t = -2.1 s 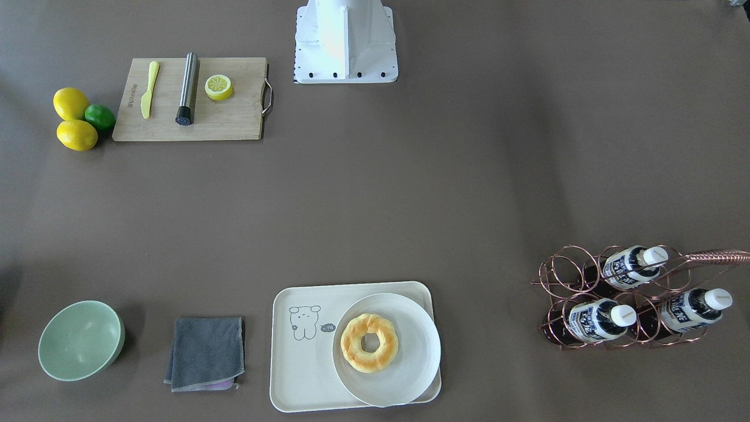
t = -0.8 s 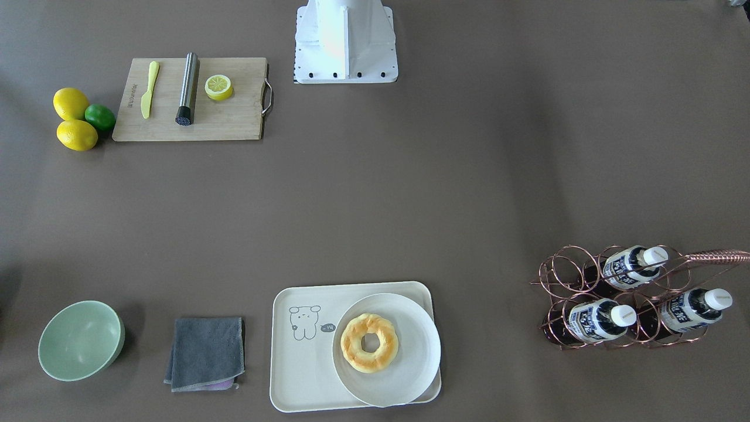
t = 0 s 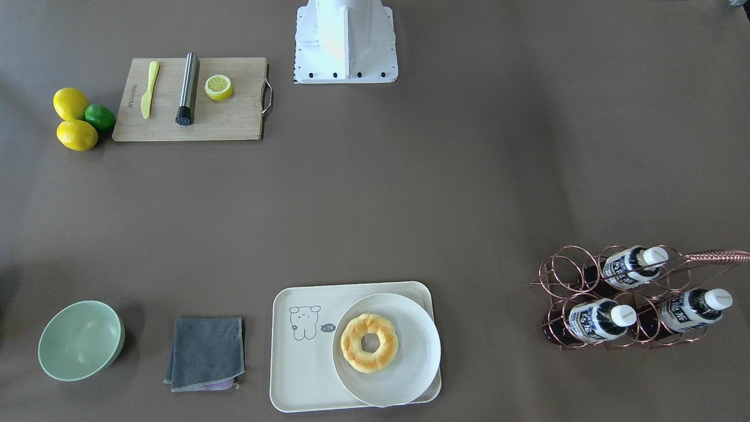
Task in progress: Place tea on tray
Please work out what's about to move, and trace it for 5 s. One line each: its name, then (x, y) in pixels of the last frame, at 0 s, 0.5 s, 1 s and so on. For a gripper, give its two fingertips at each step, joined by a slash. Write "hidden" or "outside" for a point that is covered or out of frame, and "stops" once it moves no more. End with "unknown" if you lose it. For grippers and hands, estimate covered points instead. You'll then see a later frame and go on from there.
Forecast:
robot's left gripper: outside outside outside outside (746, 200)/(696, 194) (693, 223)/(644, 217) (668, 243)/(626, 237) (669, 257)/(628, 252) (673, 260)/(634, 256) (670, 262)/(633, 259) (668, 264)/(636, 261)

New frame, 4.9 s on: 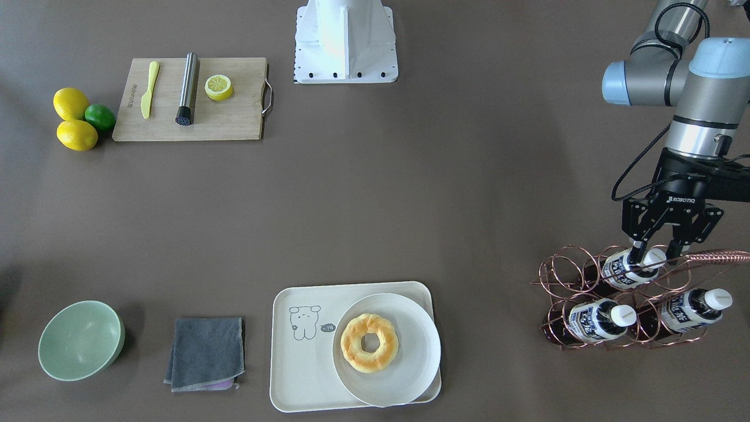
tea bottle with white cap: (623, 271) (641, 266) (664, 257) (687, 239) (693, 219) (534, 194) (411, 173) (348, 159) stops
robot's left gripper: (669, 264)/(635, 261) (671, 264)/(651, 262) (720, 254)/(699, 251) outside/(749, 216) (716, 187)/(692, 179) (573, 169)/(553, 159) (410, 146)/(394, 137) (355, 133)/(340, 126) (354, 134)/(339, 128) (357, 135)/(339, 128) (373, 130)/(331, 113)

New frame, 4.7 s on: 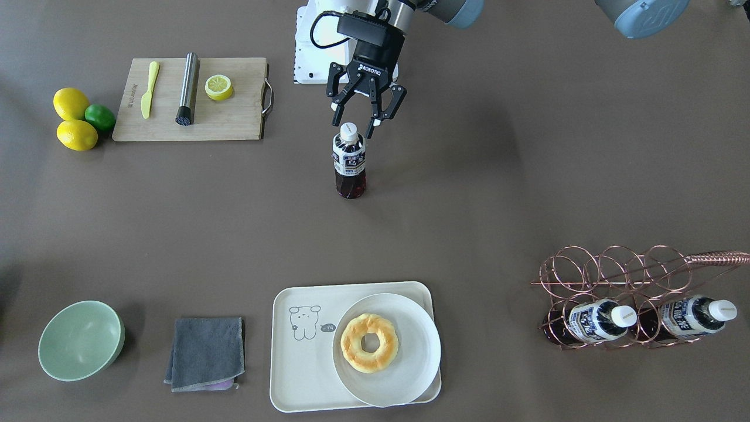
robot's left gripper: (365, 136)/(335, 124) (378, 122)/(335, 104) (438, 130)/(393, 109) (601, 148)/(553, 133) outside/(701, 138) outside/(740, 140) outside/(746, 146) stops
robot's right gripper: outside outside outside outside (137, 164)/(88, 179) (291, 143)/(242, 155) (356, 118)/(305, 125) (378, 120)/(328, 122) (373, 128)/(325, 127) (372, 130)/(325, 130) (376, 140)/(331, 140)

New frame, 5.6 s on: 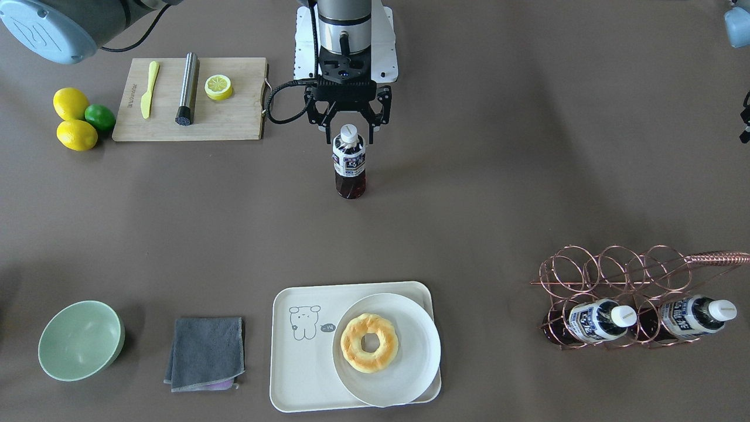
tea bottle with white cap: (349, 163) (349, 163) (350, 163) (350, 162) (344, 169) (322, 195) (309, 233) (302, 276) (294, 320) stops
robot's right gripper: (371, 142)/(332, 142) (369, 143)/(332, 143) (366, 145)/(331, 145) (359, 146)/(342, 146) (352, 153)/(334, 153) (314, 203)/(294, 203) (301, 298)/(280, 297) (292, 329)/(271, 329) (296, 326)/(276, 325) (298, 325)/(278, 325) (307, 322)/(272, 323)

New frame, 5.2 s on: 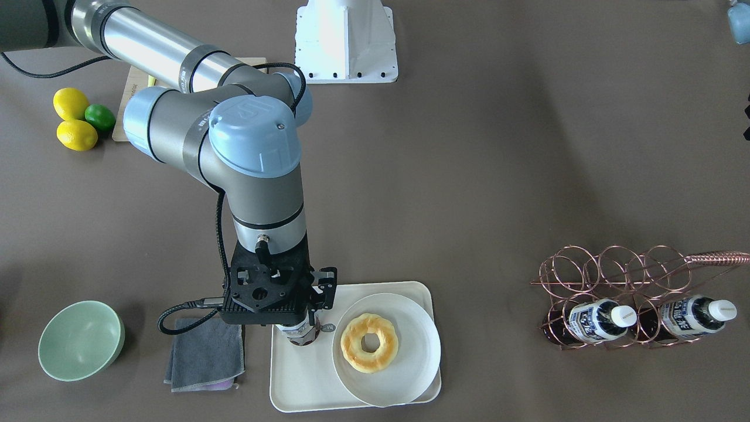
robot's left gripper: outside outside outside outside outside outside/(741, 132) outside outside outside outside outside
robot's right gripper: (315, 319)/(261, 320) (261, 276)/(195, 278) (145, 213)/(82, 217) (47, 179)/outside outside outside stops

